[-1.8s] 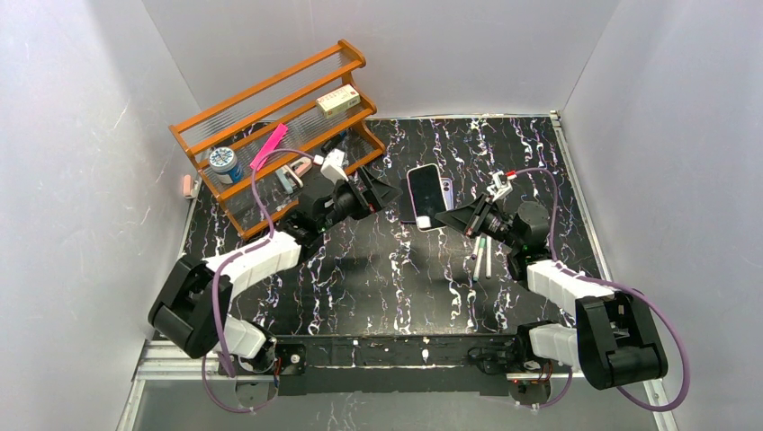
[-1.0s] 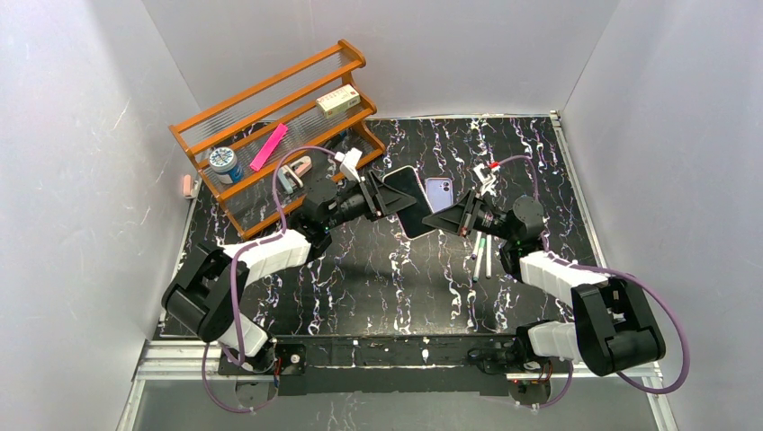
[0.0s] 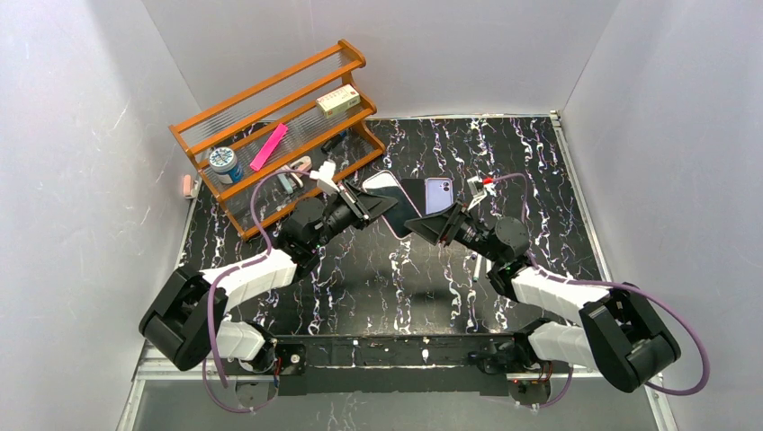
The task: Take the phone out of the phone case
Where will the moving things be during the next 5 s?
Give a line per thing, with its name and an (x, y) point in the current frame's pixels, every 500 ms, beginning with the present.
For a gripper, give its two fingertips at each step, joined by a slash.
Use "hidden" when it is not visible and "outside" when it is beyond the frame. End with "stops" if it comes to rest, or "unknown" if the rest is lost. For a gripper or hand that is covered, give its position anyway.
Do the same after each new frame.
black smartphone: (392, 204) (383, 197) (382, 198) (380, 195) (379, 194) (380, 197) (380, 197) (378, 196) (373, 193) (374, 194) (381, 199)
cream phone case: (392, 204) (383, 197) (382, 198) (380, 195) (379, 194) (380, 197) (380, 197) (378, 196) (373, 193) (374, 194) (381, 199)
robot's left gripper: (394, 199)/(395, 199) (385, 192)/(385, 191) (382, 193)/(382, 193) (381, 191)/(381, 190) (381, 191)/(381, 190) (381, 194)/(381, 193) (382, 194)/(382, 193) (380, 194)/(380, 193) (374, 189)/(374, 188) (373, 187)/(374, 186) (383, 195)/(383, 194)
robot's right gripper: (406, 222)/(410, 220) (392, 233)/(395, 230) (390, 232)/(393, 230) (391, 228)/(392, 226) (391, 226)/(391, 226) (391, 229)/(394, 224) (392, 227)/(393, 224) (389, 230)/(391, 225) (385, 223)/(388, 218) (384, 222)/(387, 218) (409, 218)/(416, 210)

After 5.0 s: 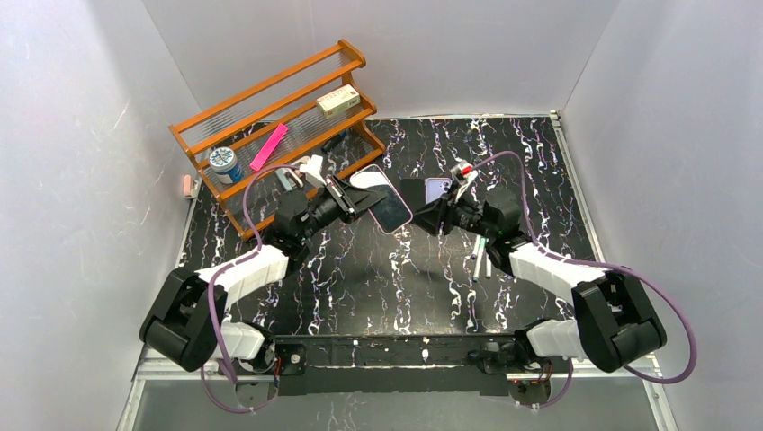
robot's right gripper: (409, 218)/(417, 210) (411, 238)/(415, 220) (406, 237)/(405, 219) (405, 234)/(404, 231) (403, 233)/(402, 228) (406, 240)/(404, 229) (405, 239)/(403, 233) (400, 241)/(398, 235) (397, 235)/(397, 230) (396, 227)/(396, 224) (397, 221)/(397, 217)

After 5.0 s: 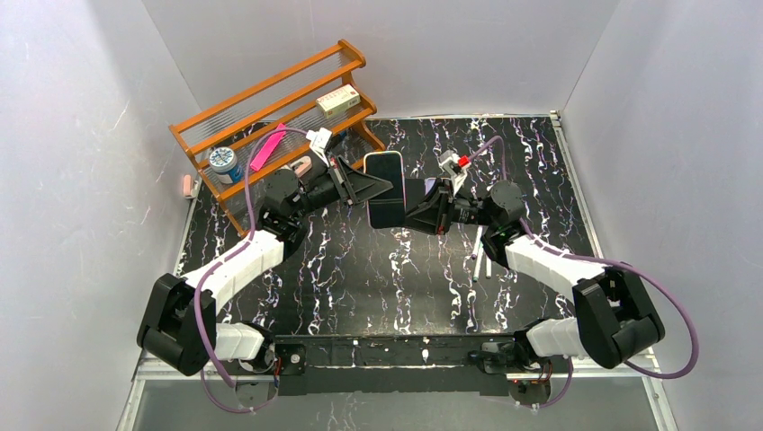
black smartphone: (385, 189) (393, 195) (388, 193) (385, 193) (385, 194) (384, 193) (387, 193) (396, 196) (399, 190) (399, 184) (399, 182)
cream phone case: (385, 189) (393, 195) (388, 193) (385, 193) (385, 194) (384, 193) (387, 193) (396, 196) (399, 190) (399, 184) (399, 182)
robot's left gripper: (393, 188)/(393, 188) (401, 194)/(401, 194) (392, 187)/(393, 187) (390, 189)/(391, 188) (390, 189)/(391, 188) (390, 188)/(391, 188) (394, 190)/(395, 189) (403, 194)/(403, 194) (380, 193)/(385, 193) (370, 215)/(378, 215) (378, 224)/(387, 226)
robot's right gripper: (397, 221)/(397, 218) (397, 217)/(397, 211) (407, 212)/(415, 203) (406, 214)/(413, 206) (407, 219)/(411, 213) (405, 222)/(407, 218) (402, 220)/(403, 217) (400, 218)/(400, 216) (403, 211)/(403, 210) (404, 204)/(404, 204) (404, 203)/(404, 202)

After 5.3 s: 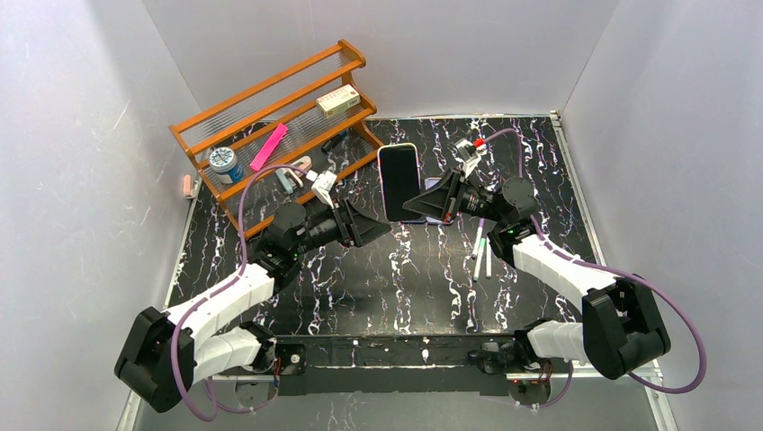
black smartphone: (399, 182) (400, 182) (402, 182) (404, 181) (405, 182) (405, 183) (405, 188) (410, 214) (417, 249) stops
cream phone case: (399, 182) (400, 182) (402, 182) (404, 181) (405, 182) (405, 183) (404, 185) (371, 179) (346, 173) (351, 174) (358, 173)
robot's left gripper: (381, 225)/(390, 227) (385, 222)/(394, 224) (386, 221)/(394, 223) (387, 217)/(396, 218) (387, 214)/(395, 216) (387, 212)/(396, 214) (401, 207)/(401, 207) (366, 190)/(367, 190) (344, 196)/(345, 196) (350, 196)/(351, 196) (355, 196)/(356, 196)
robot's right gripper: (404, 203)/(404, 203) (404, 203)/(404, 202) (405, 203)/(405, 202) (407, 201)/(407, 201) (409, 201)/(409, 201) (409, 205)/(409, 205) (408, 207)/(408, 206) (414, 231)/(415, 231) (423, 266)/(423, 267) (418, 270)/(419, 271) (412, 258)/(421, 267)

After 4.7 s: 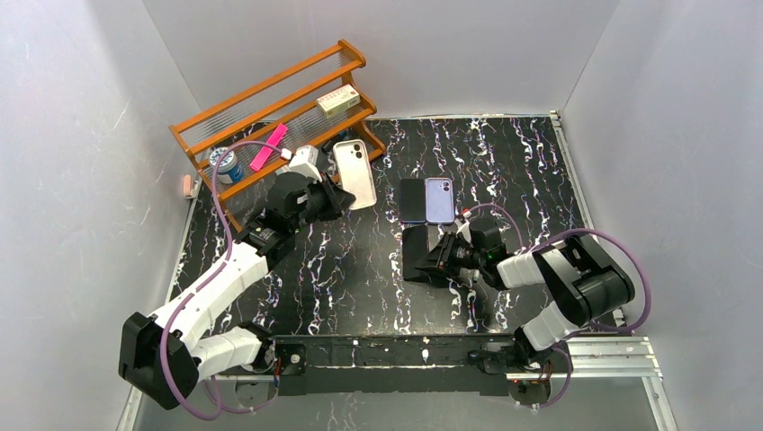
cream phone case: (354, 174) (361, 173) (377, 183) (394, 193) (409, 202) (422, 210) (448, 232) (453, 244) (446, 249) stops
robot's left gripper: (353, 196)/(354, 196) (360, 195)/(360, 195) (374, 206)/(375, 206) (386, 212)/(386, 212) (407, 227)/(408, 227) (400, 233)/(404, 232) (328, 203)/(358, 198) (289, 196)/(325, 191) (285, 198)/(320, 193) (266, 198)/(303, 193) (212, 206)/(251, 194)
robot's right gripper: (416, 264)/(419, 267) (412, 254)/(428, 265) (416, 261)/(436, 268) (417, 248)/(436, 250) (413, 228)/(425, 228) (425, 231)/(425, 231) (460, 250)/(461, 250) (463, 262)/(464, 262) (451, 261)/(457, 263) (450, 247)/(476, 251) (503, 205)/(540, 206)

